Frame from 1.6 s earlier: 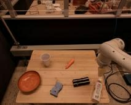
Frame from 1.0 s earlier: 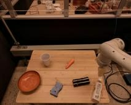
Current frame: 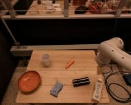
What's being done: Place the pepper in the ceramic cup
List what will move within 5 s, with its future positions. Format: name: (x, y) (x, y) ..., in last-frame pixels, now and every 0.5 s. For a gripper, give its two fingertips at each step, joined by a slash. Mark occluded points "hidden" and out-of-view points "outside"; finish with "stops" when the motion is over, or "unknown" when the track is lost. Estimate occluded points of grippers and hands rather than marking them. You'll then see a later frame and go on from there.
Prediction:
robot's right gripper: (99, 73)/(96, 62) (94, 68)/(92, 61) (86, 64)/(86, 63) (81, 64)/(81, 62) (76, 64)/(75, 62) (74, 65)/(72, 61) (73, 69)/(68, 57) (69, 67)/(65, 59) (64, 64)/(63, 61) (63, 64)/(61, 59) (68, 67)/(62, 56)

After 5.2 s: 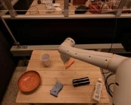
robot's right gripper: (67, 67)/(61, 56) (68, 67)/(61, 56) (69, 67)/(63, 57) (70, 68)/(63, 57) (71, 68)/(64, 58) (71, 69)/(64, 59) (71, 69)/(63, 59) (69, 66)/(63, 59) (71, 68)/(63, 59) (72, 67)/(63, 59) (72, 69)/(63, 60)

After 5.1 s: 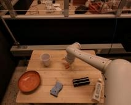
orange pepper: (70, 64) (70, 64) (70, 64) (70, 64) (70, 64) (70, 64) (70, 63) (69, 60) (67, 58) (64, 56) (60, 55)
robot's right gripper: (72, 69)/(63, 60) (72, 69)/(63, 61) (72, 69)/(63, 61) (72, 70)/(64, 62) (71, 69)/(65, 64) (69, 67)/(68, 66) (69, 66)/(68, 65) (67, 63)/(67, 63) (65, 62)/(65, 61) (62, 60)/(61, 59) (58, 59)/(58, 58)

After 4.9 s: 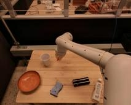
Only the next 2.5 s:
orange pepper: (61, 55) (57, 54) (54, 54) (53, 53) (51, 53) (51, 53)
robot's right gripper: (59, 59)/(58, 58) (55, 57)/(54, 57) (53, 57)/(52, 56) (51, 56)/(50, 56) (49, 56)/(49, 56) (48, 56)/(48, 56)

